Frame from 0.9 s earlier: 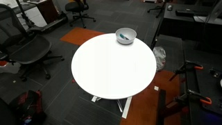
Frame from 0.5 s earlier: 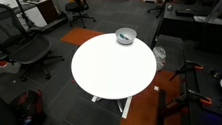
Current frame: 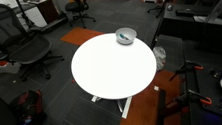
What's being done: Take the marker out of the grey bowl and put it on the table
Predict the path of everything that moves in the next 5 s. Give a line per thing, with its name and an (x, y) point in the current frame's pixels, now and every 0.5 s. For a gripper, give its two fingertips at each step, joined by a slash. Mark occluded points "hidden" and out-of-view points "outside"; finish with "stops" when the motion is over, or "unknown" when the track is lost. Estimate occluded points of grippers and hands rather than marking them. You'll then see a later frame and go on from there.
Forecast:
gripper: outside outside outside/(163, 6) (153, 11)/(144, 15) (144, 17)/(135, 21) (139, 21)/(131, 26) (137, 26)/(129, 30) (133, 29)/(126, 34) (131, 31)/(124, 36) (129, 33)/(122, 38) (127, 35)/(122, 39)

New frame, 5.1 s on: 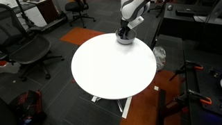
teal marker: (125, 37) (125, 37) (124, 33) (124, 29) (123, 31) (118, 39) (115, 47) (115, 55) (118, 57) stops
gripper: (126, 36)/(122, 39) (124, 37)/(123, 38) (123, 34)/(121, 35) (123, 27)/(121, 29) (121, 29)/(119, 31) (115, 37)/(113, 38) (113, 45)/(111, 46) (114, 52)/(112, 53) (115, 52)/(107, 55) (114, 48)/(104, 52) (116, 45)/(106, 50)

